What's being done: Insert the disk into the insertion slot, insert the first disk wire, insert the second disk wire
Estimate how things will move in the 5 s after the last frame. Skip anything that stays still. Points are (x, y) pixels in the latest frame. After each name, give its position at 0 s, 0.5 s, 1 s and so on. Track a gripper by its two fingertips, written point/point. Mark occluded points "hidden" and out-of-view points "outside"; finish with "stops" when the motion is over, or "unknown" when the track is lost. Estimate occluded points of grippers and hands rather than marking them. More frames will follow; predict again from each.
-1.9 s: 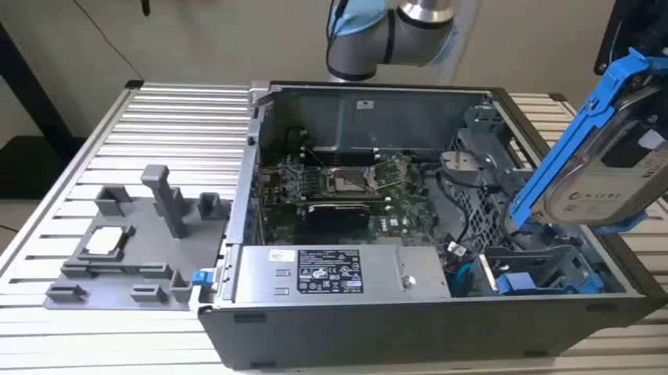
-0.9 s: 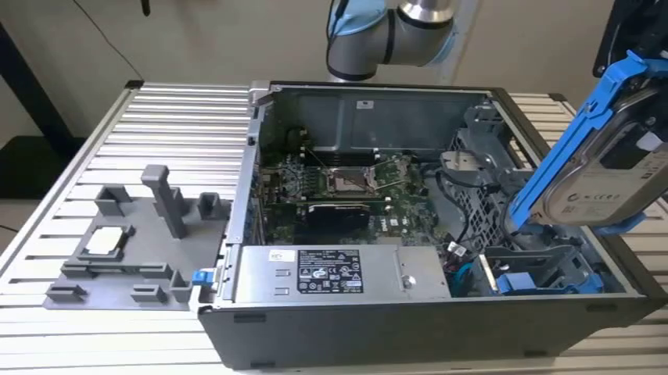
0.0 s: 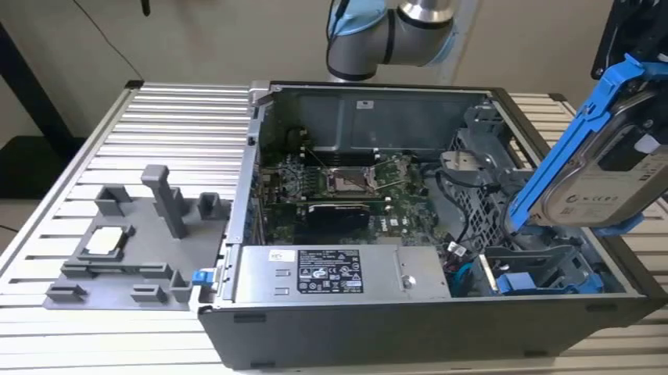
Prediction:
hard disk in blue caddy: (616, 156) (614, 158) (611, 161) (608, 165) (605, 169) (601, 174) (597, 178) (595, 184) (593, 191) (589, 197) (584, 202)
gripper: (593, 146)/(611, 165) (591, 148)/(610, 167) (588, 152)/(607, 171) (586, 155)/(604, 174) (582, 159)/(600, 179) (579, 164)/(595, 184) (575, 168)/(592, 188) (573, 175)/(589, 194) (573, 182)/(589, 201) (569, 188)/(584, 208) (565, 194)/(580, 213)

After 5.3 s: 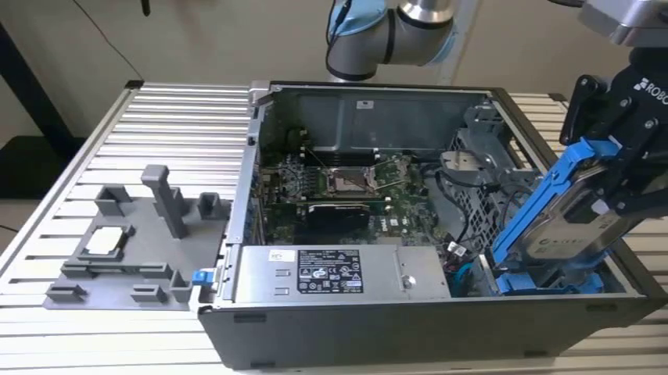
hard disk in blue caddy: (581, 205) (579, 208) (577, 210) (576, 213) (573, 215) (570, 217) (568, 219) (563, 222) (559, 225) (555, 228) (551, 230)
gripper: (563, 197)/(578, 216) (561, 200)/(575, 220) (560, 203)/(574, 222) (560, 204)/(574, 223) (557, 207)/(570, 226) (554, 207)/(568, 226) (553, 208)/(566, 226) (548, 210)/(561, 229) (543, 213)/(555, 231) (539, 217)/(550, 235) (539, 218)/(550, 236)

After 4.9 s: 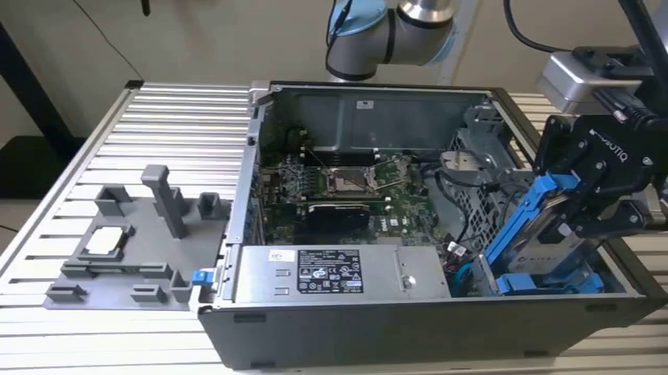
hard disk in blue caddy: (551, 230) (541, 251) (528, 279) stops
gripper: (539, 218)/(550, 236) (538, 218)/(550, 236) (536, 212)/(554, 241) (536, 212)/(554, 241) (536, 212)/(554, 241) (541, 209)/(559, 238) (555, 207)/(574, 235) (567, 204)/(586, 232) (570, 200)/(588, 228) (571, 196)/(589, 224) (567, 190)/(583, 217)

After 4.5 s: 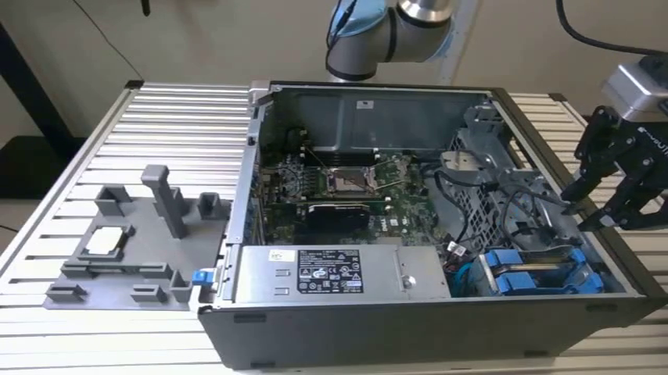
gripper: (571, 196)/(589, 224) (567, 190)/(583, 217) (569, 191)/(585, 218) (570, 192)/(588, 219) (570, 192)/(589, 219) (572, 192)/(590, 219) (572, 192)/(590, 219) (572, 192)/(590, 219) (576, 200)/(584, 212) stops

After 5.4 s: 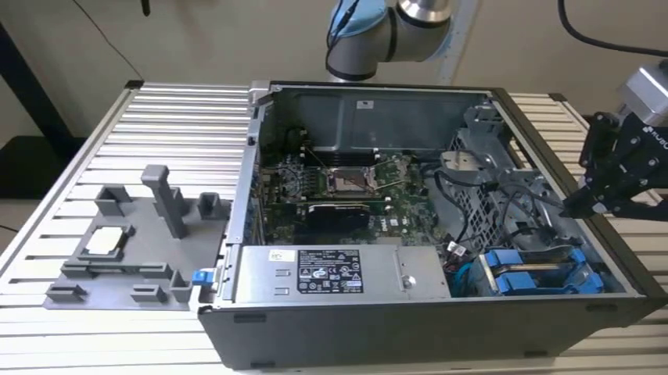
gripper: (574, 203)/(579, 210) (560, 204)/(565, 211) (554, 208)/(559, 215) (556, 219)/(561, 226) (566, 225)/(572, 232) (559, 229)/(565, 236) (559, 231)/(564, 238) (558, 232)/(563, 238) (558, 232)/(563, 239) stops

